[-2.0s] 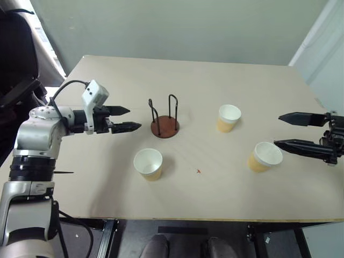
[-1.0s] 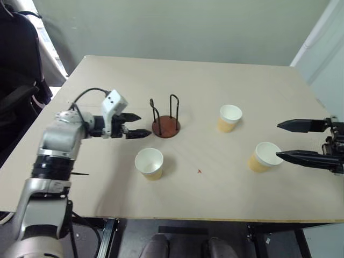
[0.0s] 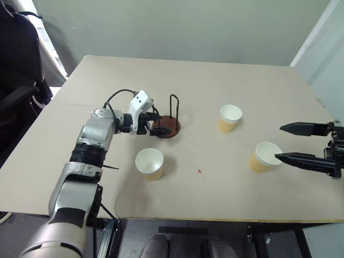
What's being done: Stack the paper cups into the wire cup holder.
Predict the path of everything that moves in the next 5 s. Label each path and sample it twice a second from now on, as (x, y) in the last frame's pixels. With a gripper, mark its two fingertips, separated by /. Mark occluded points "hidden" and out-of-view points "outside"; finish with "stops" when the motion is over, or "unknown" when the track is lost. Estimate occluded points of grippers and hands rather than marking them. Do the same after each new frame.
wire cup holder with wooden base: (165, 119) (165, 118) (180, 131) (196, 155) (200, 162) (202, 167) (200, 170) stops
yellow and white paper cup: (264, 157) (264, 157) (264, 157) (264, 157) (264, 157) (264, 157) (264, 157) (264, 157) (264, 157) (261, 158) (247, 112)
yellow and white paper cup: (149, 164) (149, 164) (149, 164) (149, 164) (149, 164) (149, 164) (149, 164) (149, 164) (149, 164) (149, 164) (142, 166)
left gripper: (162, 117)/(171, 131) (168, 117)/(169, 118) (182, 130)/(183, 132) (199, 155)/(200, 157) (203, 165)/(204, 167) (203, 174)/(203, 180) (199, 173)/(197, 190) (188, 157)/(186, 185) (160, 133)/(157, 163) (144, 124)/(145, 154) (137, 120)/(140, 150)
right gripper: (279, 128)/(275, 155) (281, 129)/(274, 155) (281, 127)/(274, 153) (280, 128)/(273, 154) (279, 130)/(273, 156) (279, 130)/(273, 156) (278, 134)/(273, 160) (273, 140)/(268, 166) (262, 145)/(257, 168) (261, 154)/(256, 167) (255, 116)/(246, 127)

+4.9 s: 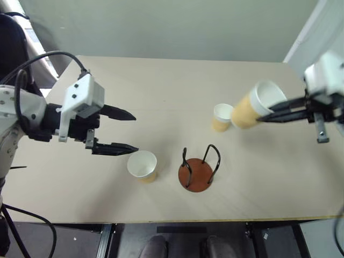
yellow and white paper cup: (259, 105) (210, 137) (208, 148) (206, 154) (203, 160) (202, 164) (200, 164) (198, 164) (198, 164) (198, 164) (202, 164)
yellow and white paper cup: (224, 117) (224, 117) (224, 117) (224, 117) (224, 117) (224, 118) (214, 121) (202, 136) (201, 144) (198, 157) (202, 161)
left gripper: (136, 119)/(139, 149) (141, 124)/(142, 153) (138, 129)/(140, 158) (136, 131)/(139, 160) (134, 134)/(138, 162) (132, 135)/(137, 163) (134, 133)/(139, 161) (135, 133)/(139, 161) (134, 136)/(138, 164) (134, 134)/(138, 161) (141, 133)/(142, 159)
right gripper: (267, 109)/(256, 119) (217, 141)/(213, 152) (215, 148)/(212, 158) (217, 136)/(216, 149) (220, 123)/(221, 140) (223, 117)/(223, 129) (224, 121)/(222, 130) (212, 138)/(211, 147) (208, 148)/(208, 154) (205, 149)/(216, 164) (236, 137)/(246, 162)

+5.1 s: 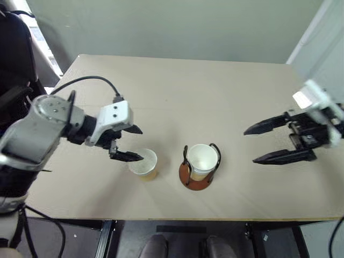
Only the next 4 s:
yellow and white paper cup: (142, 166) (138, 165) (141, 156) (188, 112) (197, 134) (199, 149) (205, 158) stops
left gripper: (142, 133)/(144, 159) (143, 144)/(141, 165) (147, 145)/(148, 148) (196, 96)/(196, 100) (209, 122)/(207, 126) (212, 140)/(210, 143) (190, 117)/(181, 138) (128, 112)/(129, 133) (103, 134)/(106, 151)
right gripper: (243, 134)/(253, 161) (250, 139)/(254, 170) (255, 141)/(257, 171) (259, 135)/(259, 167) (259, 141)/(258, 172) (262, 147)/(259, 178) (271, 146)/(268, 174) (295, 150)/(292, 173) (311, 158)/(309, 181)

